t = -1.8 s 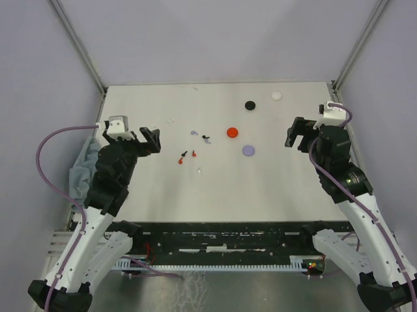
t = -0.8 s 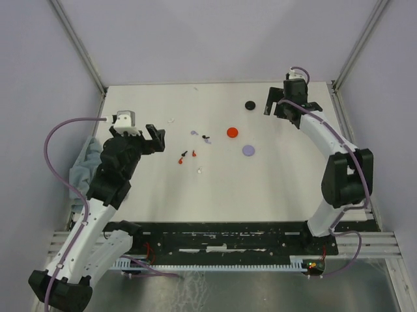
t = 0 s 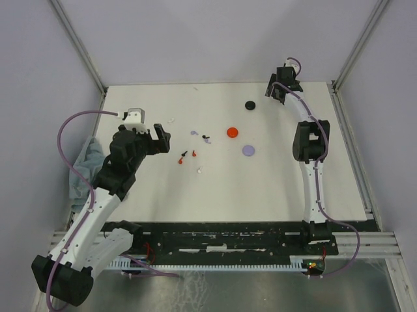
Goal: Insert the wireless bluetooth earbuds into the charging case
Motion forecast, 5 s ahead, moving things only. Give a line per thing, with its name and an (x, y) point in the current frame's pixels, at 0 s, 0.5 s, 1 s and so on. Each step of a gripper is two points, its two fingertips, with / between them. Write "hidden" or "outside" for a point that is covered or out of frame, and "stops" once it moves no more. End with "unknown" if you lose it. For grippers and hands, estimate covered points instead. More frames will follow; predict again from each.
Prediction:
white charging case: hidden hidden hidden hidden hidden (225, 142) (221, 143) (215, 142) (211, 140) stops
robot's left gripper: (146, 134)/(168, 134) (144, 136)/(166, 134) (141, 137)/(163, 135) (144, 136)/(165, 133) (164, 139)/(182, 137) (187, 144)/(199, 140) (208, 143)/(215, 139) (213, 143)/(215, 142) (211, 139)/(213, 141) stops
robot's right gripper: (272, 94)/(288, 98) (272, 95)/(285, 99) (274, 97)/(283, 100) (273, 124)/(284, 127) (254, 136)/(265, 135) (231, 145)/(240, 139) (215, 151)/(222, 141) (209, 149)/(216, 137) (213, 153)/(223, 133) (217, 154)/(223, 135) (212, 150)/(215, 138)

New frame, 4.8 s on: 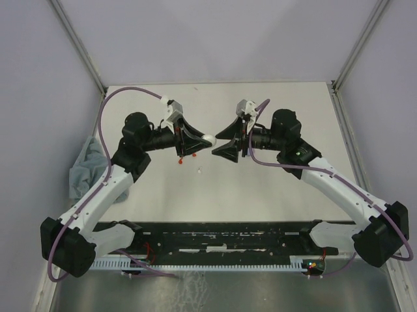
white charging case: (208, 140) (207, 139) (206, 138) (205, 139) (206, 144) (208, 149) (210, 155) (211, 156) (210, 155) (206, 144) (203, 134)
robot's left gripper: (210, 139)/(212, 143) (210, 139)/(211, 142) (209, 137)/(210, 141) (207, 137)/(208, 141) (205, 138)/(208, 145) (202, 139)/(204, 150) (206, 149)/(206, 159) (210, 156)/(210, 159) (209, 155)/(209, 158) (204, 141)/(205, 144) (200, 132)/(201, 135)
robot's right gripper: (213, 151)/(216, 136) (211, 147)/(213, 138) (209, 146)/(211, 138) (206, 146)/(207, 139) (206, 148)/(207, 144) (211, 153)/(211, 149) (215, 160)/(215, 156) (215, 161)/(215, 157) (215, 153)/(216, 144) (215, 139)/(216, 131) (209, 134)/(209, 126)

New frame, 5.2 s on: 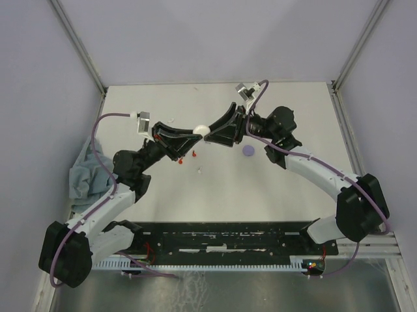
white charging case: (202, 131) (201, 131) (205, 138) (208, 142) (209, 145) (211, 146) (208, 139) (205, 133) stops
robot's left gripper: (200, 131)/(201, 134) (201, 132)/(202, 135) (208, 136)/(210, 143) (210, 144)/(212, 151) (210, 146)/(211, 151) (210, 144)/(211, 146) (204, 135)/(205, 137) (202, 131)/(203, 133) (202, 128)/(202, 130) stops
robot's right gripper: (205, 136)/(205, 130) (204, 132)/(204, 129) (209, 140)/(209, 137) (212, 146)/(212, 143) (212, 147)/(212, 143) (214, 148)/(213, 144) (209, 151)/(211, 142) (207, 141)/(208, 132) (208, 136)/(208, 128) stops

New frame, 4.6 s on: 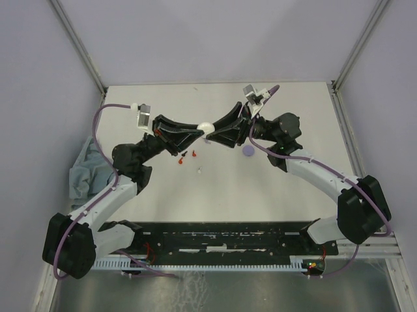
white charging case: (206, 129) (207, 132) (207, 135) (208, 138) (210, 140) (209, 142) (216, 145) (222, 149) stops
robot's left gripper: (203, 127)/(203, 129) (204, 127)/(204, 129) (203, 126)/(206, 134) (205, 130)/(209, 139) (203, 125)/(208, 133) (201, 123)/(207, 129) (189, 129)/(199, 131) (189, 159)/(203, 160) (191, 166)/(206, 170) (185, 166)/(200, 171) (177, 167)/(191, 170)
robot's right gripper: (207, 135)/(207, 128) (206, 134)/(206, 130) (208, 140)/(208, 136) (209, 144)/(209, 139) (211, 146)/(210, 141) (211, 149)/(211, 144) (218, 152)/(218, 147) (223, 157)/(225, 152) stops

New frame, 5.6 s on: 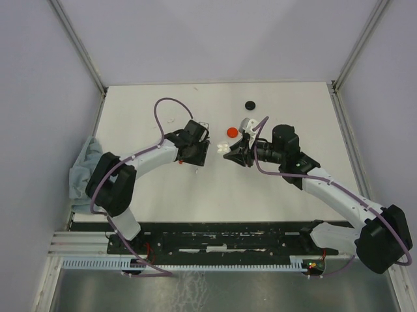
white charging case: (223, 148) (224, 148) (224, 148) (223, 149) (218, 141) (215, 133) (215, 128) (216, 125) stops
white earbud: (197, 171) (197, 171) (197, 171) (196, 170) hidden hidden (204, 122) (215, 124) stops
robot's left gripper: (193, 161)/(202, 164) (194, 168)/(201, 170) (194, 167)/(199, 169) (195, 168)/(197, 168) (195, 149)/(198, 149) (193, 117)/(196, 118) (202, 116)/(204, 116) (211, 119)/(213, 120) (209, 118)/(212, 119) (210, 120)/(213, 121) (204, 123)/(216, 127)
robot's right gripper: (225, 155)/(226, 150) (225, 155)/(227, 150) (225, 155)/(227, 150) (224, 156)/(226, 151) (219, 149)/(221, 144) (216, 140)/(218, 135) (215, 135)/(217, 130) (215, 132)/(217, 126) stops

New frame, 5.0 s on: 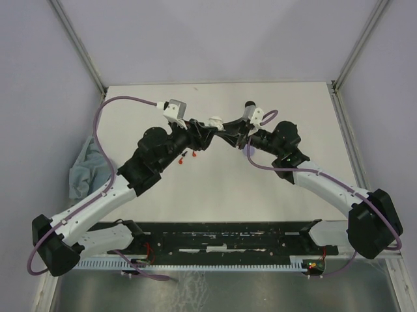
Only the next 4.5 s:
white charging case: (216, 123) (219, 127) (223, 129) (227, 130) (228, 131) (229, 131) (230, 131) (230, 133) stops
white earbud: (216, 125) (218, 128) (223, 130) (226, 131) (227, 133) (228, 132) (229, 133) (230, 135) stops
white earbud: hidden hidden (171, 120) (171, 120) (171, 120) hidden hidden hidden hidden (195, 175)
robot's left gripper: (204, 123)/(216, 127) (174, 106)/(190, 105) (167, 115)/(181, 114) (169, 111)/(180, 114) (169, 118)/(177, 120) (172, 121)/(174, 122) (172, 133)/(174, 133) (192, 166)/(194, 166) (195, 171)/(197, 171) (193, 172)/(200, 172)
robot's right gripper: (215, 130)/(218, 125) (219, 133)/(221, 128) (223, 135)/(226, 130) (226, 136)/(229, 132) (228, 138)/(231, 134) (228, 138)/(231, 134) (229, 138)/(232, 133) (230, 141)/(233, 136) stops

